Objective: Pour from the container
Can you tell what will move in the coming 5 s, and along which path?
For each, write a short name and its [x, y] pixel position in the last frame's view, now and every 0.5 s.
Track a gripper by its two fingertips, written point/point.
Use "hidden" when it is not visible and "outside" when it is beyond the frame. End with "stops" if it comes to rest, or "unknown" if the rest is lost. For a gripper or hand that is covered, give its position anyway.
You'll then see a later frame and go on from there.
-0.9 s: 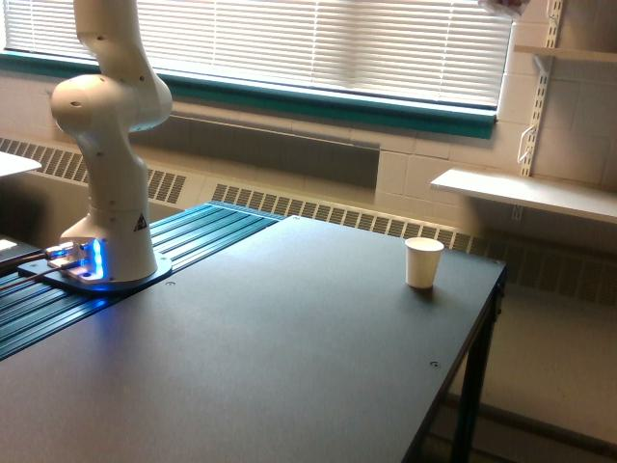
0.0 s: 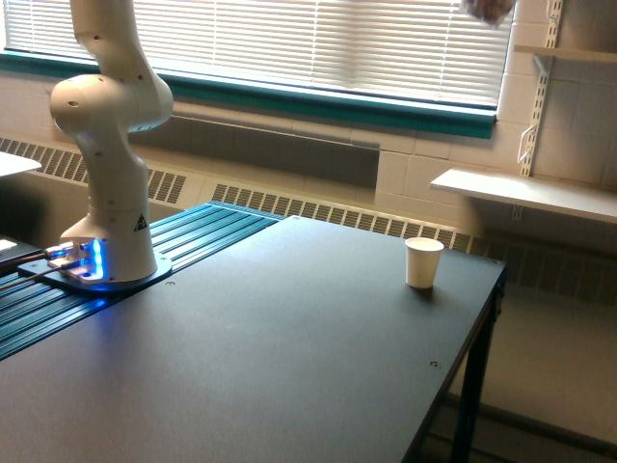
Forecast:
clear plastic cup with candies: [492, 3] [491, 36] [464, 79] [447, 114] [439, 141] [434, 163] [425, 175] [419, 184] [413, 192] [406, 199] [400, 205]
gripper: outside [493, 30]/[493, 30] [462, 82]/[462, 81] [445, 116]/[446, 114] [434, 145]/[435, 143] [431, 169]/[432, 167] [423, 177]/[424, 175] [418, 187]/[418, 184] [407, 200]/[408, 198] [399, 203]/[401, 201] [392, 204]/[394, 202]

